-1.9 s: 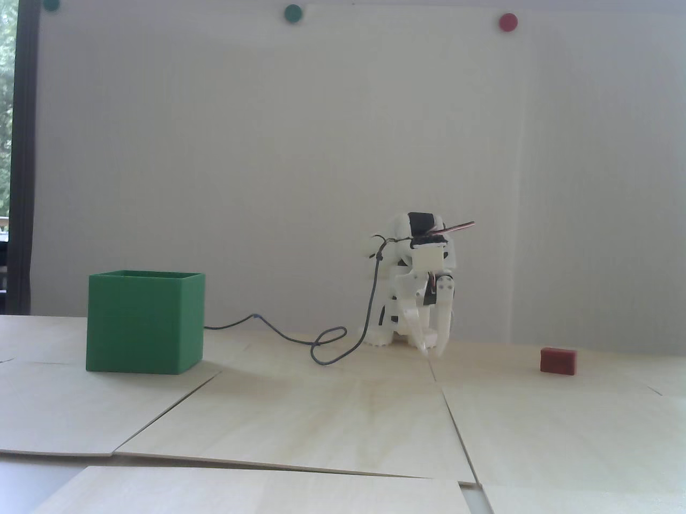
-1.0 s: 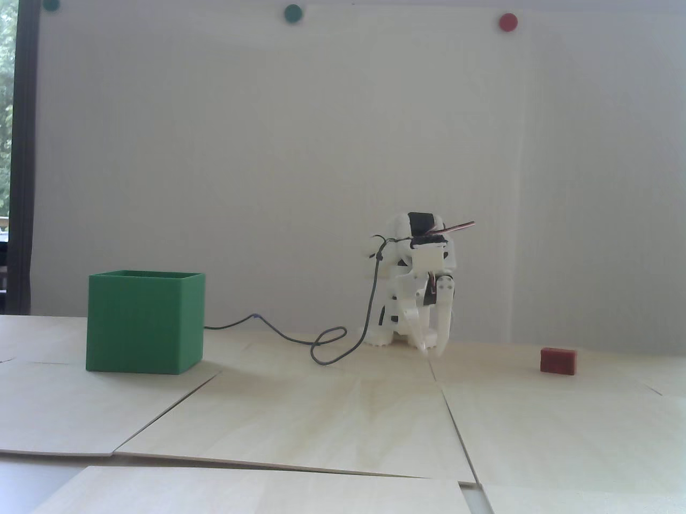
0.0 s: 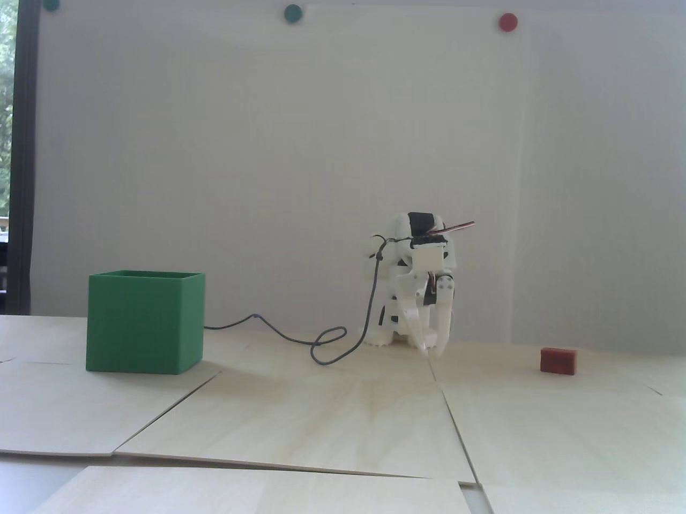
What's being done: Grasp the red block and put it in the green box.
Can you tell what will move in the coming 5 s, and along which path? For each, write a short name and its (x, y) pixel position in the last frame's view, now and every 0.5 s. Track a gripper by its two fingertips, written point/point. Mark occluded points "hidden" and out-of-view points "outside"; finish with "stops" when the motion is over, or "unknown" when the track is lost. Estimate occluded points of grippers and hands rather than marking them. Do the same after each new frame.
gripper: (430, 351)/(430, 351) (430, 351)/(430, 351) (446, 342)/(449, 342) (486, 294)/(501, 292) (497, 342)/(513, 342) (492, 341)/(507, 341) (475, 332)/(491, 332) (485, 331)/(502, 331) (530, 318)/(544, 317) (524, 328)/(538, 328) (533, 328)/(547, 328)

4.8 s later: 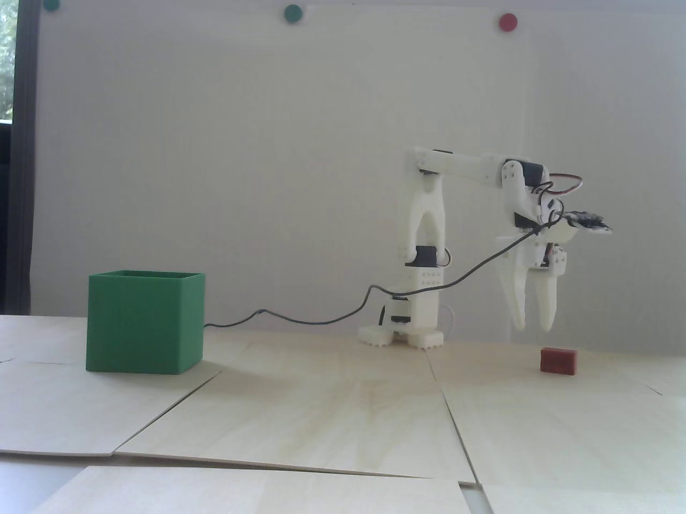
gripper: (536, 328)/(547, 327) (535, 328)/(549, 328) (546, 328)/(558, 327) (553, 327)/(564, 326) (550, 327)/(561, 326) (540, 334)/(553, 333) (549, 333)/(560, 332) (552, 340)/(563, 338) (556, 340)/(566, 338) (565, 342)/(575, 340) (563, 347)/(573, 345)

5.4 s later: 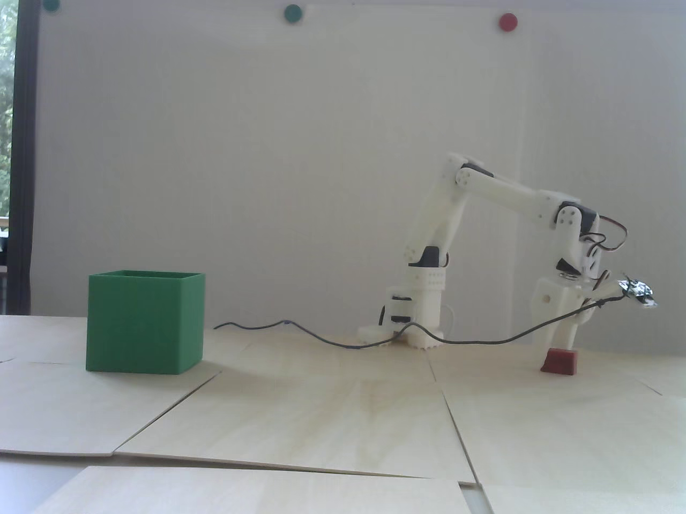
red block: (558, 361) (558, 361) (558, 361) (558, 361) (558, 361) (558, 361) (552, 354) (520, 320) (488, 287) (374, 259) (206, 234)
gripper: (551, 368)/(561, 366) (551, 368)/(561, 366) (552, 355)/(562, 353) (568, 359)/(580, 358) (573, 369)/(585, 367) (571, 370)/(583, 368) (570, 371)/(580, 369) (570, 371)/(575, 369) (540, 354)/(545, 353) (300, 210)/(307, 211) (204, 222)/(209, 223)

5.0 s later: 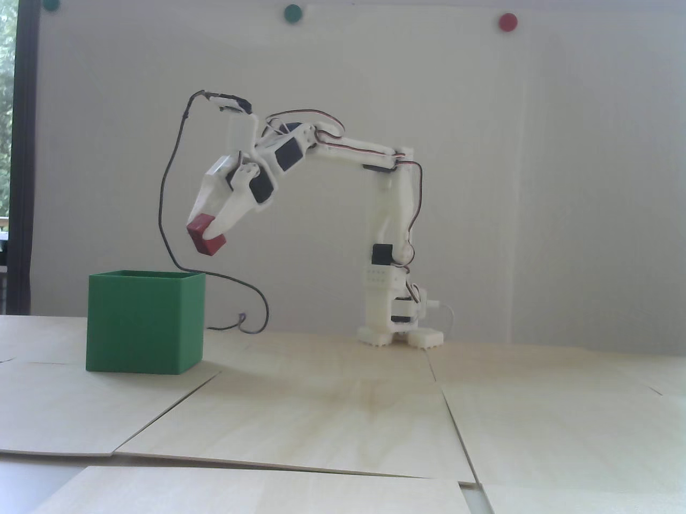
gripper: (204, 222)/(209, 223) (170, 229)/(176, 231) (184, 243)/(185, 243) (340, 247)/(340, 247) (388, 349)/(388, 349) (394, 351)/(394, 351) stops

